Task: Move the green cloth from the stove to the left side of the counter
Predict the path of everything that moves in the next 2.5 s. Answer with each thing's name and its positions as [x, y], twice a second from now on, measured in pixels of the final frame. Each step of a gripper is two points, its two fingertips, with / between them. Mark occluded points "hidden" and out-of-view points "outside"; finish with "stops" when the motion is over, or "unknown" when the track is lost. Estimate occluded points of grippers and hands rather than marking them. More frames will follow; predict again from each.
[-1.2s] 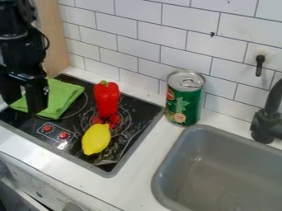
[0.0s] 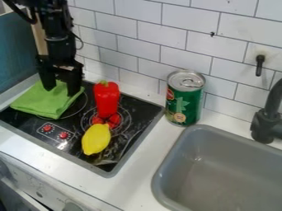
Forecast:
green cloth: [48, 98] [45, 99] [26, 106] [8, 117] [2, 119] [1, 117]
black robot gripper: [50, 90]/[73, 96] [47, 96]/[70, 103] [29, 103]/[52, 110] [11, 113]/[33, 120] [3, 114]/[26, 121] [2, 109]/[22, 116]

